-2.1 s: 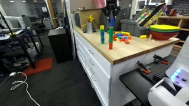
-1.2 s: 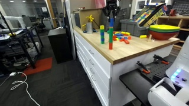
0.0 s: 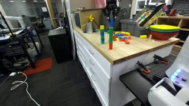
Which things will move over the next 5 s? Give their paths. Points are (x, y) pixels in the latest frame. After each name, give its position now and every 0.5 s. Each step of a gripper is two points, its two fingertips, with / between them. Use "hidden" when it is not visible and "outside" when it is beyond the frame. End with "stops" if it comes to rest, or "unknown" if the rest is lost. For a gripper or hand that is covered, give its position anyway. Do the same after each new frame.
gripper: (113, 22)/(109, 22) (113, 22)/(109, 22) (113, 22)/(109, 22) (113, 22)/(109, 22) (113, 22)/(109, 23) (113, 23)/(109, 23) (114, 22)/(109, 23) (116, 21)/(106, 21) (117, 21)/(106, 22) (117, 22)/(107, 24) (118, 23)/(108, 25)

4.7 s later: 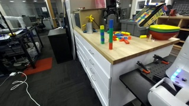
gripper: (117, 23)/(107, 24) (118, 23)/(108, 25) (119, 24)/(109, 26) (119, 25)/(109, 27) (119, 25)/(109, 26) (117, 23)/(107, 24) (112, 19)/(102, 18) (114, 15)/(106, 15) (124, 19)/(116, 19) (131, 21)/(124, 22) (134, 21)/(129, 23)

